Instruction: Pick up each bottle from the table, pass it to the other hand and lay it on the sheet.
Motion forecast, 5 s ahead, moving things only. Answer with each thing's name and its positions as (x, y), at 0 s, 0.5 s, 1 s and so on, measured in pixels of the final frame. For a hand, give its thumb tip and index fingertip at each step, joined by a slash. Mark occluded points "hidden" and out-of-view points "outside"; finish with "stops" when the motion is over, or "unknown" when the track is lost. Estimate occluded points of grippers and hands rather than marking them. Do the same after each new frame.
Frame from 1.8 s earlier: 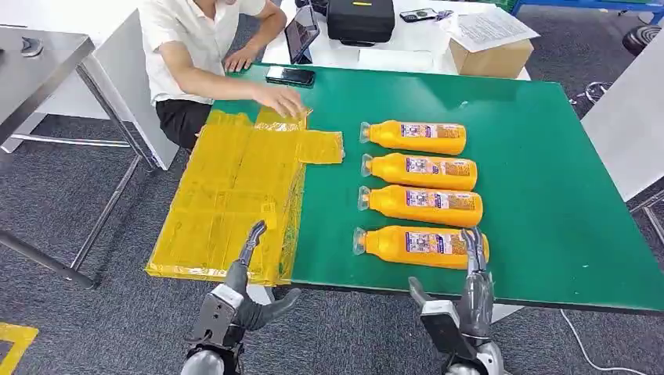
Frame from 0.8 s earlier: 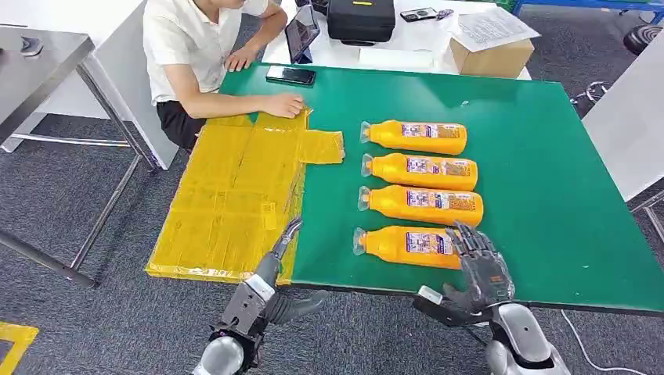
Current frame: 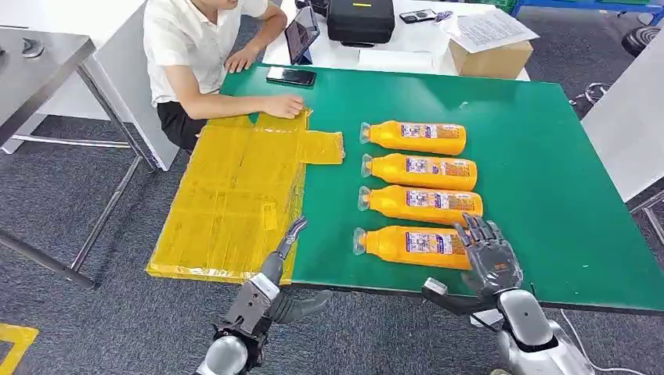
orange detergent bottle: (423, 247) (420, 244) (417, 241) (415, 238) (411, 237) (404, 235) (379, 238) (349, 243) (319, 247) (293, 254) (283, 247)
left robot hand: (331, 293)/(306, 219) (332, 293)/(306, 218) (332, 291)/(306, 217) (333, 290)/(308, 216) (332, 288)/(306, 213) (321, 278)/(285, 206) (321, 279)/(285, 213) (325, 283)/(290, 223) (328, 287)/(296, 232) (323, 271)/(297, 214) (313, 260)/(292, 208)
right robot hand: (463, 276)/(455, 224) (459, 272)/(464, 220) (455, 268)/(469, 217) (451, 264)/(460, 218) (446, 262)/(453, 219) (438, 265)/(443, 225) (411, 270)/(418, 228) (381, 276)/(389, 231) (351, 281)/(360, 235) (321, 290)/(326, 241) (310, 293)/(317, 242)

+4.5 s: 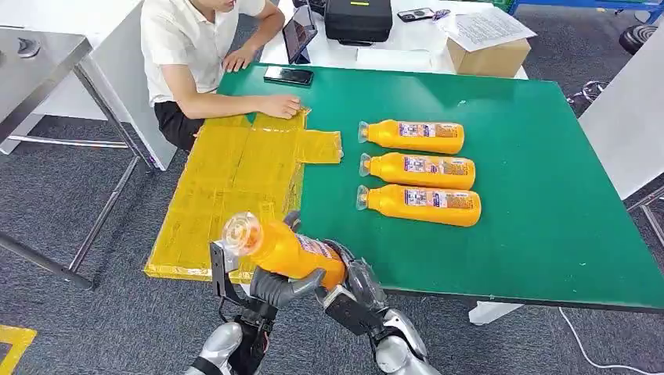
orange detergent bottle: (293, 254) (283, 247) (277, 246) (265, 239) (259, 226) (259, 219) (264, 223) (266, 227) stops
orange detergent bottle: (421, 204) (421, 204) (421, 204) (421, 204) (421, 204) (421, 204) (421, 204) (421, 204) (421, 204) (433, 224) (437, 233)
left robot hand: (323, 271)/(297, 214) (313, 260)/(292, 208) (307, 261)/(287, 222) (285, 261)/(250, 218) (264, 249)/(260, 205) (259, 242)/(271, 192) (264, 245)/(274, 189) (287, 262)/(298, 196) (311, 279)/(322, 201) (331, 274)/(309, 188) (348, 282)/(319, 199)
right robot hand: (321, 290)/(326, 241) (310, 293)/(317, 242) (299, 314)/(313, 243) (370, 284)/(399, 234) (437, 268)/(463, 218) (441, 264)/(463, 211) (433, 263)/(452, 212) (432, 265)/(450, 215) (432, 266)/(451, 219) (388, 284)/(421, 230) (418, 280)/(445, 227)
human hand on the left: (295, 99)/(302, 108) (295, 99)/(302, 108) (295, 99)/(302, 108) (295, 99)/(302, 108) (295, 99)/(302, 108) (294, 101)/(301, 109) (295, 102)/(303, 110) (298, 102)/(306, 110) (312, 122)/(320, 131) (363, 203)/(375, 198) (366, 207)/(379, 193)
human hand on the right: (246, 68)/(236, 73) (246, 67)/(236, 71) (246, 67)/(236, 71) (247, 66)/(237, 70) (248, 67)/(237, 71) (248, 69)/(238, 73) (249, 69)/(238, 74) (251, 65)/(241, 69) (257, 61)/(248, 66) stops

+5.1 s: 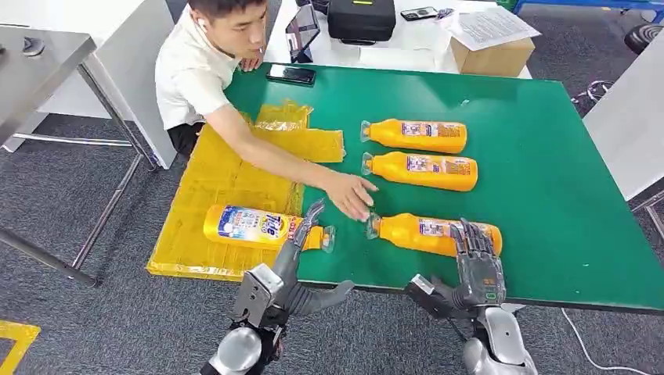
orange detergent bottle: (267, 230) (265, 228) (256, 121) (261, 116) (259, 114) (256, 112) stops
orange detergent bottle: (437, 234) (437, 237) (439, 231) (441, 227) (438, 228) (402, 240) (344, 250) (313, 244) (301, 233) (283, 226) (269, 224)
left robot hand: (351, 284)/(323, 202) (353, 284)/(324, 203) (355, 284)/(327, 203) (359, 288)/(333, 206) (360, 287)/(336, 204) (348, 279)/(327, 213) (342, 270)/(319, 214) (338, 259)/(305, 215) (325, 246)/(286, 214) (298, 240)/(280, 205) (276, 240)/(281, 198)
right robot hand: (427, 278)/(453, 226) (445, 266)/(458, 214) (456, 255)/(468, 203) (462, 253)/(472, 210) (463, 256)/(468, 218) (425, 271)/(430, 230) (362, 286)/(367, 238) (323, 291)/(335, 237) (311, 292)/(325, 232) (368, 276)/(393, 213) (432, 258)/(468, 195)
human hand on the left: (364, 204)/(378, 190) (264, 213)/(271, 235) (260, 108)/(266, 121) (284, 79)/(292, 85) (302, 82)/(310, 87) (308, 90)/(317, 97) (311, 88)/(319, 94) stops

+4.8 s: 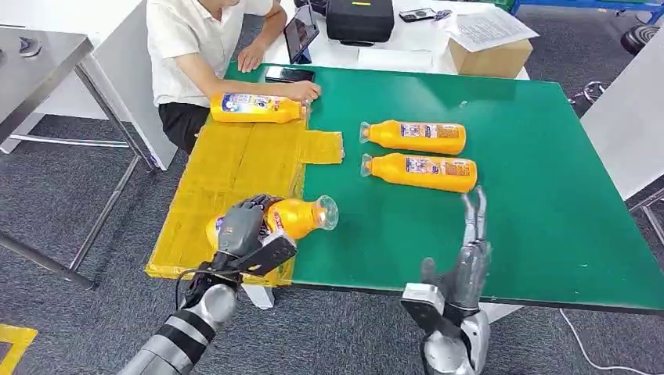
orange detergent bottle: (270, 223) (267, 225) (265, 228) (264, 229) (264, 228) (264, 228) (264, 228) (264, 228) (254, 201) (249, 145) (250, 141)
orange detergent bottle: (421, 172) (421, 172) (421, 172) (421, 172) (421, 172) (425, 184) (436, 215) (439, 229) (439, 224) stops
left robot hand: (277, 238)/(280, 199) (274, 243)/(283, 197) (272, 248)/(285, 195) (277, 241)/(270, 180) (287, 226)/(242, 156) (301, 223)/(237, 149) (323, 239)/(268, 168) (327, 230)/(273, 170) (324, 243)/(274, 171) stops
right robot hand: (427, 260)/(465, 196) (438, 255)/(473, 194) (448, 251)/(481, 193) (437, 254)/(471, 199) (410, 264)/(448, 208) (416, 269)/(450, 216) (471, 269)/(490, 219) (468, 259)/(479, 206) (463, 252)/(464, 199) (460, 247)/(461, 198) (462, 245)/(469, 208)
human hand on the left: (312, 86)/(321, 92) (312, 86)/(321, 93) (312, 87)/(321, 93) (318, 95)/(326, 103) (327, 109)/(336, 118) (349, 140)/(358, 152) (390, 197)/(400, 212) (390, 192)/(402, 204) (264, 191)/(259, 211) (264, 122)/(269, 135) (271, 73)/(278, 82)

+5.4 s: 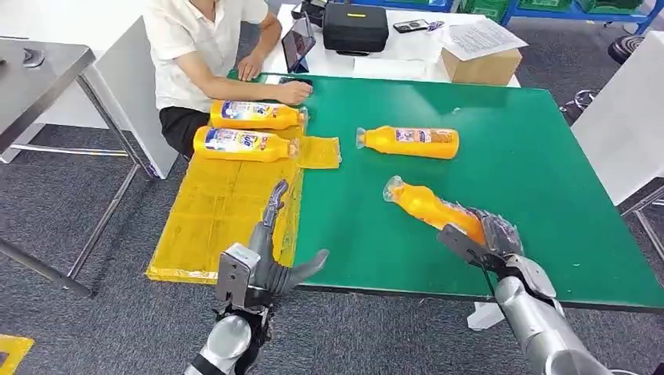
orange detergent bottle: (441, 214) (383, 224) (334, 232) (308, 235) (291, 230) (286, 225) (254, 213) (246, 211) (259, 220) (262, 224) (263, 224)
left robot hand: (327, 252)/(285, 181) (334, 269)/(303, 213) (338, 279)/(312, 229) (327, 257)/(297, 208) (316, 237)/(282, 196) (311, 229)/(272, 196) (281, 218)/(236, 189) (264, 223)/(250, 188) (268, 244)/(285, 198) (279, 250)/(301, 197) (296, 244)/(313, 187)
right robot hand: (466, 242)/(469, 209) (412, 255)/(408, 217) (362, 264)/(359, 222) (331, 269)/(335, 228) (311, 271)/(319, 228) (300, 280)/(314, 216) (347, 283)/(368, 206) (425, 271)/(460, 193) (453, 260)/(489, 185) (444, 256)/(474, 185) (432, 254)/(456, 187)

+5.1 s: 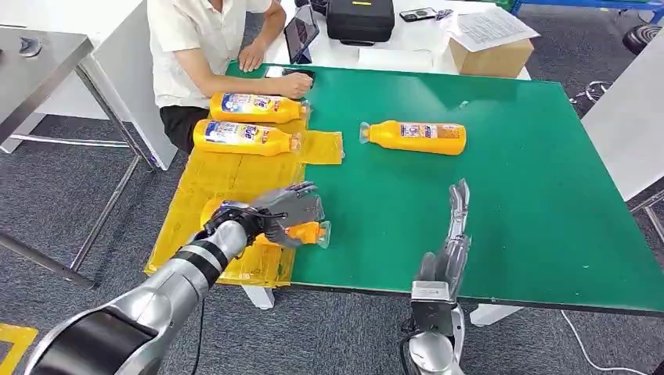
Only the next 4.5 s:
orange detergent bottle: (264, 224) (265, 224) (262, 222) (260, 220) (257, 219) (251, 175) (243, 163) stops
orange detergent bottle: (415, 137) (415, 137) (422, 168) (429, 200) (436, 232) (428, 227) (426, 227) (425, 226) (421, 226) (416, 230)
left robot hand: (299, 243)/(315, 185) (305, 222)/(256, 142) (299, 227)/(249, 150) (293, 232)/(242, 159) (286, 237)/(234, 167) (290, 236)/(239, 167) (292, 236)/(242, 169) (296, 236)/(247, 168) (303, 236)/(256, 165) (306, 238)/(264, 172)
right robot hand: (430, 254)/(452, 187) (398, 268)/(443, 208) (428, 265)/(464, 208) (458, 262)/(485, 208) (488, 259)/(505, 207) (472, 251)/(479, 199) (466, 250)/(468, 198) (464, 250)/(465, 203) (463, 254)/(463, 211) (457, 260)/(458, 216)
human hand on the left: (304, 76)/(312, 82) (354, 121)/(367, 118) (330, 151)/(340, 156) (305, 181)/(312, 194) (281, 211)/(284, 232) (274, 165)/(273, 186) (260, 112)/(265, 128) (275, 63)/(282, 71) (306, 81)/(314, 87) (312, 87)/(321, 93)

